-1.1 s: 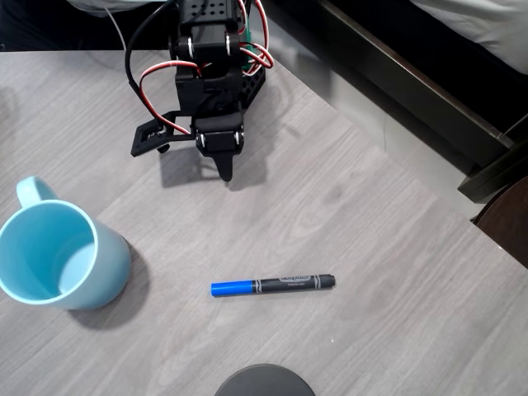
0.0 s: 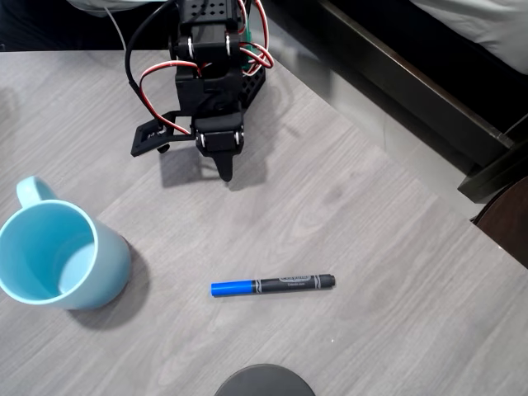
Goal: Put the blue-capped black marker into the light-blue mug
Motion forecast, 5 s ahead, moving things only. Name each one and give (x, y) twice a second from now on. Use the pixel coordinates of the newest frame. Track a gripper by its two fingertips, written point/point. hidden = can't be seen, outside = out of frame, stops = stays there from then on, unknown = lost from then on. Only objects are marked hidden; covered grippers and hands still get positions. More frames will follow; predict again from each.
blue-capped black marker: (273, 285) (273, 285) (273, 285) (273, 285) (273, 285) (265, 289) (235, 289) (180, 278) (107, 272) (54, 265) (73, 256)
gripper: (227, 179)/(227, 179) (219, 181)/(219, 183) (207, 198)/(210, 201) (257, 249)/(260, 276) (275, 264)/(278, 294) (276, 287)/(276, 295) (265, 301)/(265, 310) (162, 276)/(153, 282) (41, 274)/(26, 274) (69, 287)/(15, 288) (204, 220)/(203, 221)

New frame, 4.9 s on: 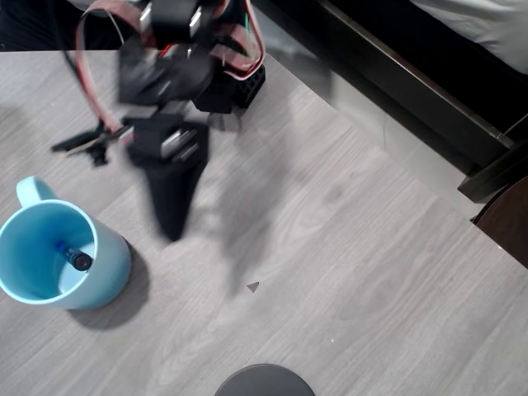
gripper: (170, 248)/(162, 251) (224, 200)/(224, 200) (223, 191)/(223, 191) (227, 180)/(227, 180) stops

